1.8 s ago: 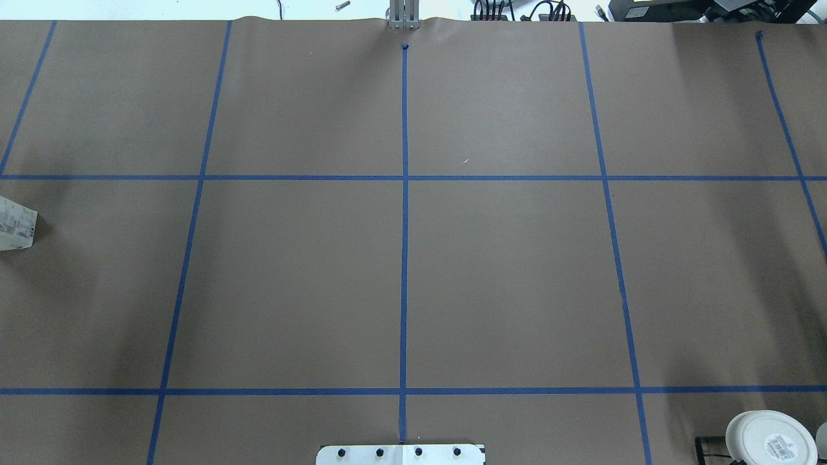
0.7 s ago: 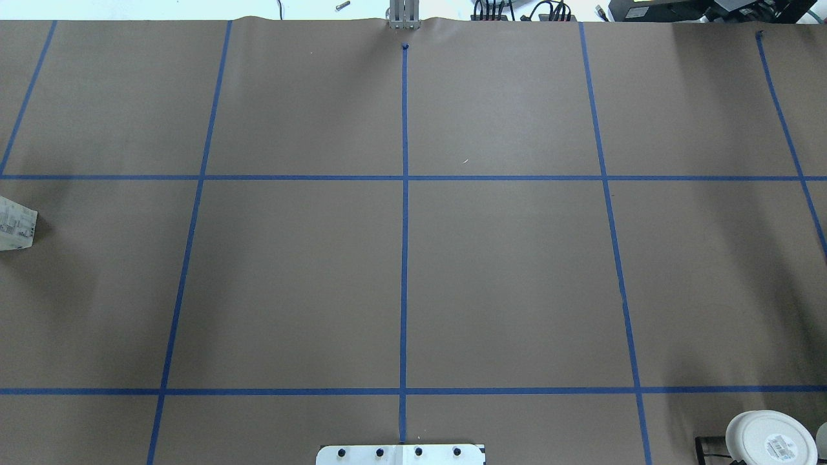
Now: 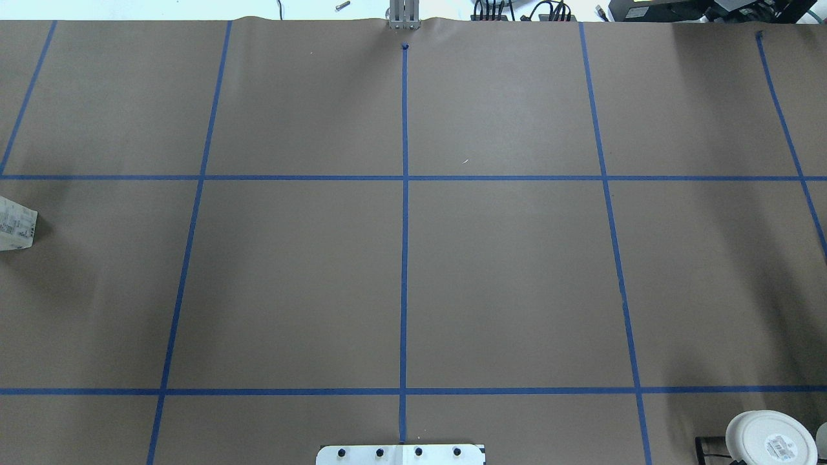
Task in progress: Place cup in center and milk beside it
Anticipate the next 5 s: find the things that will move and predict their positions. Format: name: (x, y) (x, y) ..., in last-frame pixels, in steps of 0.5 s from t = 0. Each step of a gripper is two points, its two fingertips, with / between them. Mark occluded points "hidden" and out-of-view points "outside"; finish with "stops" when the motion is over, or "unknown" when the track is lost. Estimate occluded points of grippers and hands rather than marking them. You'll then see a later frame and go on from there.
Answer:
white mug: hidden hidden hidden hidden (816, 232) (784, 168) (599, 153) (495, 203) (398, 254) stops
robot's right gripper: outside outside outside outside outside (784, 169)/(786, 168) (591, 137)/(593, 136) (450, 188)/(452, 188) (388, 232)/(390, 232) (379, 243)/(387, 244) (375, 180)/(411, 188)

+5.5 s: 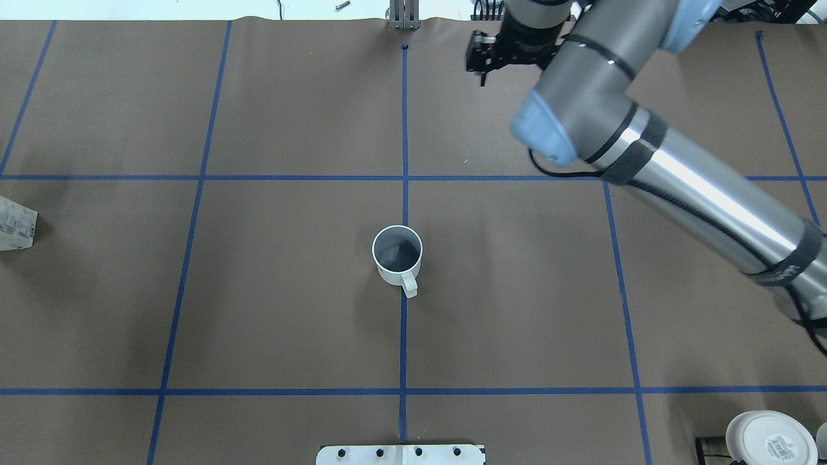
blue and white milk carton: (12, 223) (12, 223) (12, 223) (12, 223) (12, 223) (11, 223) (10, 225) (15, 211) (59, 180) (146, 194) (246, 225)
robot's left gripper: outside outside outside outside outside outside outside outside outside/(20, 155) (186, 167)/(213, 162) (313, 214)/(341, 211)
robot's right gripper: (487, 83)/(541, 84) (697, 59)/(749, 47) outside outside outside outside outside outside outside stops

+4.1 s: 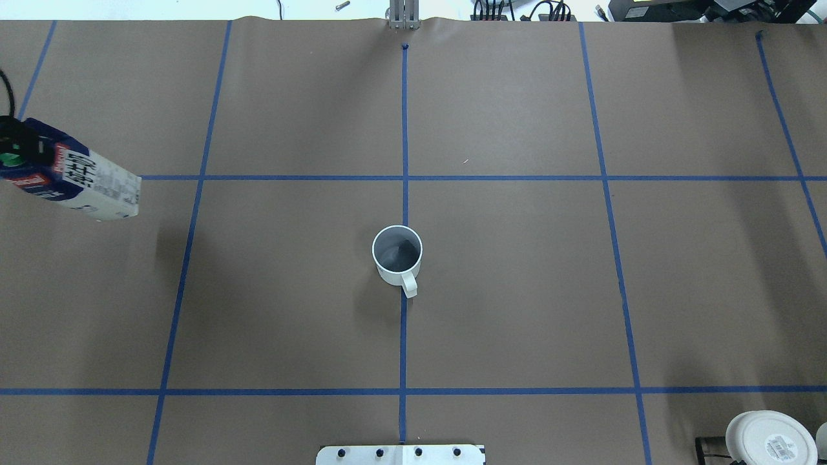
blue and white milk carton: (71, 172) (171, 202) (270, 232) (346, 256) stops
robot's left gripper: (35, 155)/(60, 152) (230, 179)/(257, 175) (323, 221)/(350, 218) (333, 237)/(360, 235) (322, 235)/(369, 232) (241, 167)/(301, 167) (37, 102)/(94, 118) outside outside outside outside

